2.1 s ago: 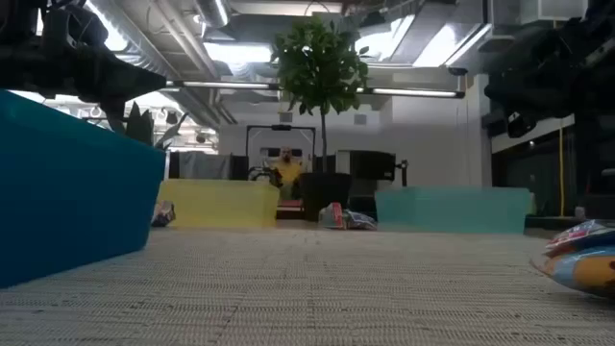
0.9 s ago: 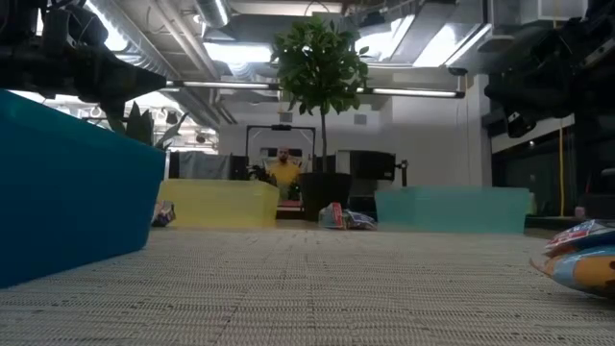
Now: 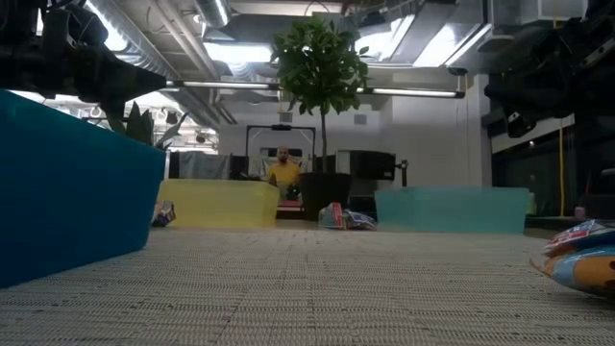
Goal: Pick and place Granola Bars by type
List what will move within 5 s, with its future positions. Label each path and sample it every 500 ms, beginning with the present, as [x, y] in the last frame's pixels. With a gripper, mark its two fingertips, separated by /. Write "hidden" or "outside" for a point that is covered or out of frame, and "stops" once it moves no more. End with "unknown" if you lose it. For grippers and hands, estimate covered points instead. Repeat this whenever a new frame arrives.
robot's left gripper: [168, 87]/[168, 86] [168, 87]/[168, 86] [168, 87]/[168, 86] [170, 85]/[170, 84] [160, 30]/[160, 29] [175, 10]/[175, 8] [172, 37]/[172, 34] [166, 118]/[163, 112] [155, 159]/[149, 161] [148, 185]/[138, 192] [157, 205]/[147, 215]
robot's right gripper: [480, 98]/[479, 100] [480, 98]/[479, 100] [480, 98]/[479, 100] [480, 93]/[478, 95] [484, 36]/[483, 38] [483, 27]/[481, 30] outside outside outside [479, 1]/[478, 3] outside/[479, 1]

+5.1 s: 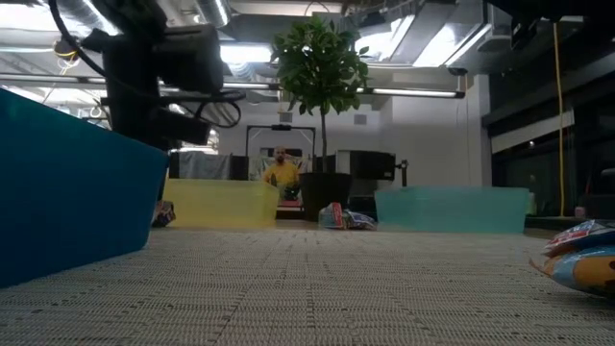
dark-wrapped granola bar: [159, 214] [158, 213] [174, 162] hidden hidden hidden hidden hidden hidden hidden [12, 60]
robot's left gripper: [157, 210]/[146, 221] [150, 222]/[144, 228] [176, 181]/[176, 181] outside outside outside outside outside outside outside [12, 119]/[3, 115]

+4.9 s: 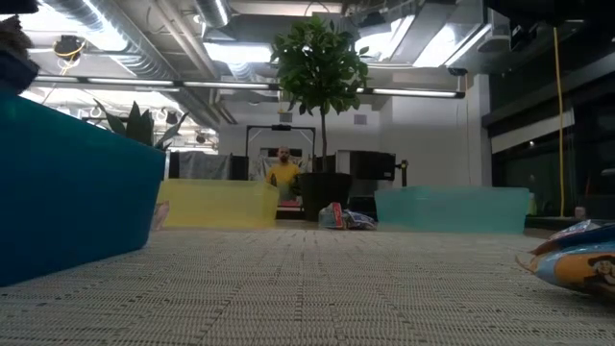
orange and white granola bar: [152, 217] [152, 217] [152, 217] [152, 217] [152, 217] [152, 217] [152, 217] [152, 217] [152, 217] [155, 211] [184, 165]
robot's left gripper: [7, 118]/[0, 115] outside [76, 35]/[75, 29] [140, 37]/[146, 32] [149, 82]/[150, 81] [156, 144]/[149, 145] [156, 185]/[146, 187] [151, 206]/[139, 209] [146, 213]/[137, 216] [139, 224]/[136, 225] [192, 159]/[191, 159]
robot's right gripper: [482, 5]/[481, 7] [482, 5]/[481, 7] [482, 5]/[481, 7] [482, 4]/[481, 6] [476, 13]/[475, 14] stops

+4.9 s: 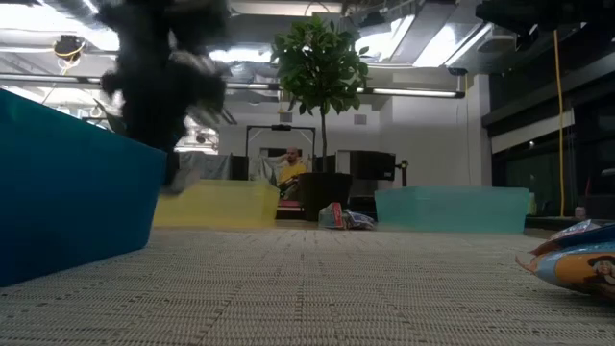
orange and white granola bar: [168, 188] [245, 71] [251, 66] [240, 86] [236, 127] [233, 167] [229, 207] [218, 209] [208, 211] stops
robot's left gripper: [172, 183]/[172, 183] [266, 66]/[266, 64] [267, 63]/[268, 62] [253, 80]/[254, 79] [245, 126]/[246, 126] [258, 175]/[259, 175] [240, 188]/[241, 188] [231, 188]/[234, 189] [240, 165]/[247, 170] [281, 131]/[289, 132] [314, 89]/[321, 83]

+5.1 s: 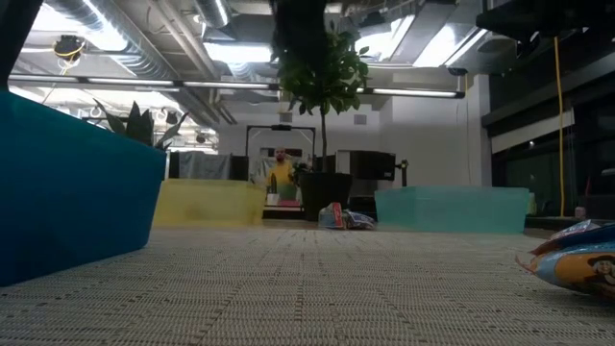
robot's left gripper: [318, 71]/[325, 63] [312, 18]/[319, 3] [318, 66]/[333, 55] [324, 148]/[342, 146] [324, 202]/[343, 202] [332, 208]/[351, 207] [321, 183]/[340, 181] [318, 184]/[337, 183] [317, 206]/[336, 204] [314, 223]/[333, 221] [324, 224]/[334, 223]
robot's right gripper: [473, 27]/[473, 29] [473, 28]/[473, 30] [473, 30]/[473, 31] [474, 40]/[473, 41] [474, 42]/[474, 43] [475, 48]/[474, 49] stops

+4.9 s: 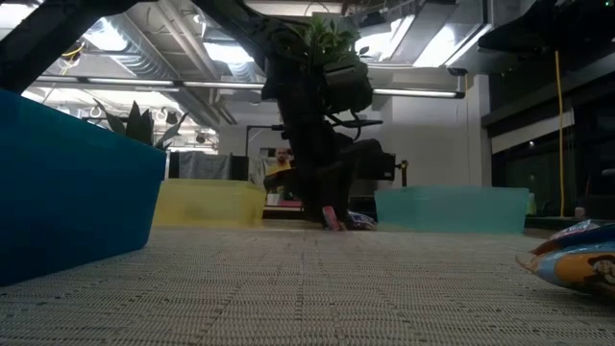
red and silver granola bar: [332, 218] [314, 195] [295, 171] [277, 137] [258, 75] [242, 67] [224, 55] [229, 84] [233, 127] [221, 162] [213, 181]
robot's left gripper: [323, 224]/[335, 223] [328, 217]/[331, 216] [330, 210]/[333, 209] [273, 131]/[275, 130] [261, 80]/[263, 79] [238, 53]/[240, 52] [228, 53]/[229, 52] [233, 84]/[234, 83] [240, 135]/[241, 134] [221, 162]/[223, 162] [207, 183]/[209, 183]

